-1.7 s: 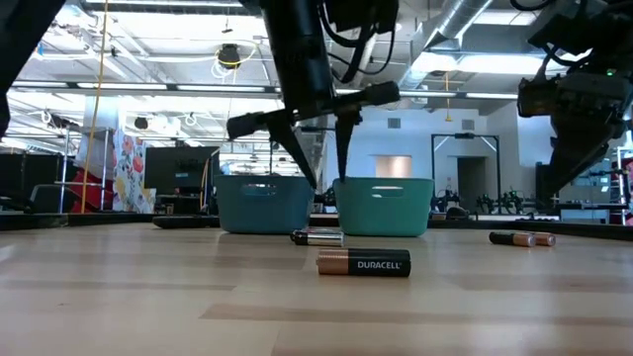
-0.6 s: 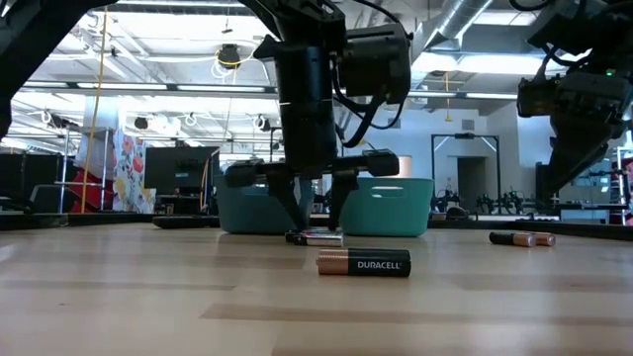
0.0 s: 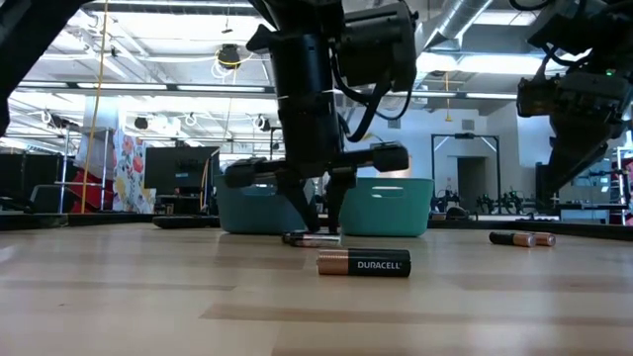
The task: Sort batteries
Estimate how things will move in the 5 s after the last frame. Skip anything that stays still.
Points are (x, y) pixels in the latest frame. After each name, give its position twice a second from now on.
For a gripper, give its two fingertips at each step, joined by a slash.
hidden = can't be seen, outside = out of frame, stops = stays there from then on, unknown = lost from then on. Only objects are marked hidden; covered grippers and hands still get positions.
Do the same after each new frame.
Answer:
silver and black battery: (315, 240) (308, 243) (302, 244) stops
silver and black battery: (323, 230) (352, 172) (369, 161) (375, 167) hidden hidden hidden hidden hidden hidden hidden
robot's left gripper: (317, 252)/(325, 251) (340, 196)/(347, 196) (381, 141)/(386, 140) (374, 180)/(378, 179) (371, 208)/(380, 206) (372, 198)/(382, 195) (352, 117)/(361, 114) (310, 95)/(321, 89) (333, 154)/(340, 152) (327, 204)/(329, 208) (328, 217)/(329, 219)
robot's right gripper: (548, 183)/(549, 190) (548, 182)/(549, 190) (547, 182)/(549, 190) (534, 178)/(540, 188) (524, 178)/(533, 188) (524, 178)/(533, 188) (525, 179)/(534, 188) (529, 178)/(534, 187) (540, 177)/(542, 186) stops

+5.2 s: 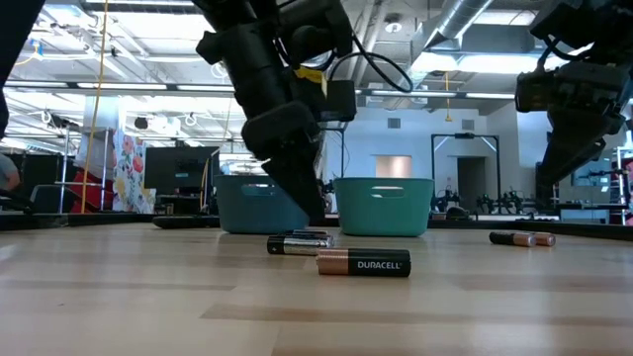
silver and black battery: (307, 236) (306, 236) (299, 236) (321, 207) (350, 171) (379, 135) (381, 143) (390, 173) hidden hidden hidden
robot's left gripper: (323, 220)/(323, 221) (317, 227)/(317, 229) (304, 235)/(304, 238) (291, 247)/(291, 250) (322, 238)/(324, 238) (389, 138)/(392, 137) (371, 134)/(373, 133) (392, 184)/(395, 183) (382, 206)/(385, 206) (379, 206)/(387, 206) (381, 166)/(391, 163)
robot's right gripper: (543, 176)/(544, 186) (543, 176)/(544, 185) (543, 176)/(544, 185) (542, 176)/(544, 185) (542, 176)/(543, 185) (540, 176)/(542, 185) (522, 170)/(527, 180) (515, 173)/(523, 182) (514, 173)/(523, 182) (514, 173)/(523, 182) (540, 193)/(551, 200)

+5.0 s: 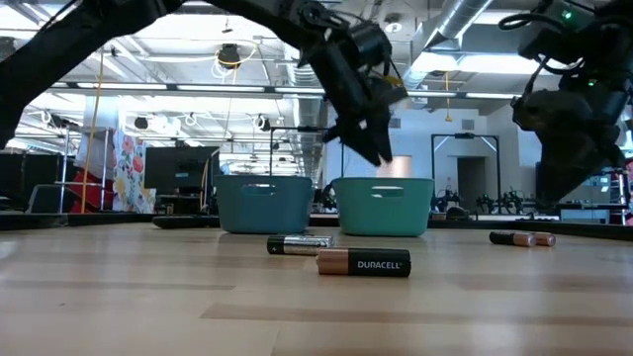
black and copper battery: (535, 239) (535, 239) (534, 239) (529, 239) (533, 238) (540, 223) hidden hidden hidden hidden hidden
robot's left gripper: (381, 166)/(391, 163) (368, 85)/(378, 77) (356, 66)/(373, 53) (283, 51)/(299, 40) (191, 75)/(203, 64) (138, 161)/(138, 150) (104, 177)/(99, 167) (105, 166)/(100, 155) stops
robot's right gripper: (540, 193)/(551, 200) (556, 213)/(563, 216) (543, 233)/(550, 232) (523, 230)/(532, 231) (526, 257)/(536, 254) (528, 235)/(529, 235) (434, 133)/(435, 133) (303, 137)/(304, 137) (275, 182)/(275, 182) (288, 152)/(288, 152) (350, 120)/(350, 120)

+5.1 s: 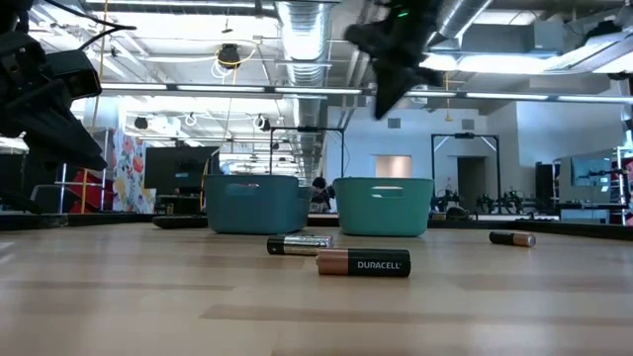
black and copper battery: (512, 239) (512, 239) (512, 239) (507, 239) (499, 201) (424, 111) (320, 97) (253, 149) hidden hidden hidden
robot's left gripper: (104, 167)/(99, 155) (106, 165)/(99, 156) (107, 164)/(100, 154) (108, 161)/(103, 149) (110, 160)/(104, 149) (114, 158)/(107, 148) (125, 156)/(122, 148) (126, 158)/(124, 150) (125, 158)/(124, 150) (124, 161)/(122, 153) (122, 163)/(121, 156)
robot's right gripper: (376, 118)/(376, 118) (503, 150)/(508, 152) (514, 206)/(538, 204) (503, 262)/(527, 259) (501, 224)/(505, 224) (434, 104)/(437, 106) (305, 85)/(306, 86) (247, 144)/(249, 145) (260, 200)/(262, 200) (277, 214)/(278, 214) (277, 221)/(278, 221)

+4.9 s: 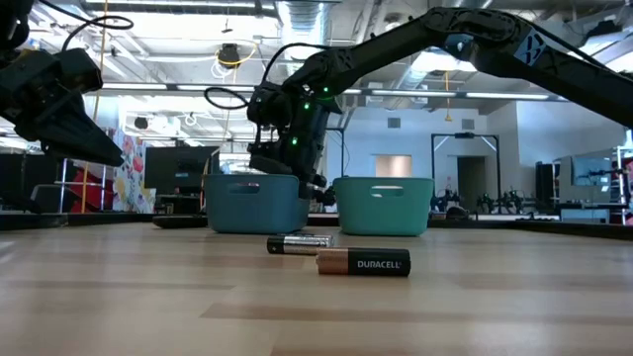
silver and black battery: (300, 245) (300, 245) (300, 245) (300, 245) (300, 245) (300, 245) (300, 245) (300, 245) (300, 245) (292, 246) (283, 248)
dark metallic battery: (306, 241) (306, 241) (306, 241) (306, 241) (306, 241) (306, 241) (306, 241) (306, 241) (306, 241) (305, 241) (313, 222)
robot's left gripper: (122, 163)/(121, 156) (122, 163)/(121, 156) (121, 165)/(119, 159) (122, 164)/(118, 160) (122, 161)/(118, 156) (126, 154)/(122, 148) (149, 124)/(144, 114) (144, 146)/(136, 135) (134, 159)/(125, 150) stops
robot's right gripper: (278, 222)/(279, 222) (271, 220)/(276, 220) (269, 206)/(277, 206) (276, 149)/(284, 152) (302, 99)/(310, 104) (369, 29)/(374, 35) (450, 75)/(455, 89) (365, 192)/(372, 199) (319, 210)/(326, 211) (310, 248)/(316, 243) (332, 274)/(333, 273)

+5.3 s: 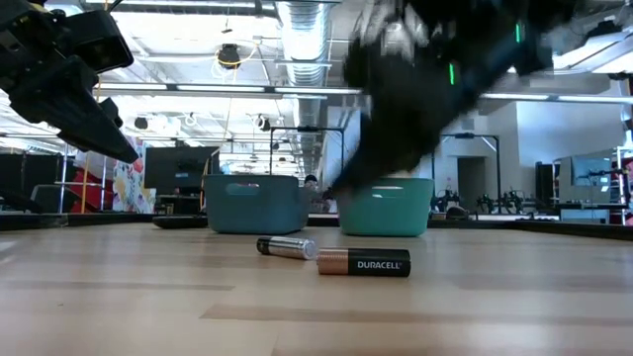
robot's left gripper: (136, 158)/(126, 148) (146, 162)/(140, 153) (152, 168)/(147, 161) (149, 172)/(144, 166) (147, 174)/(142, 169) (147, 174)/(142, 169) (146, 175)/(141, 170) (145, 176)/(140, 172) (158, 159)/(152, 151) (175, 113)/(167, 103) (245, 155)/(233, 153)
robot's right gripper: (330, 197)/(331, 198) (307, 75)/(309, 76) (278, 144)/(280, 145) (280, 208)/(282, 208) (275, 213)/(278, 213) (271, 211)/(280, 212) (274, 187)/(286, 191) (280, 111)/(290, 119) (313, 65)/(317, 71) (399, 83)/(405, 90) (537, 112)/(541, 130)

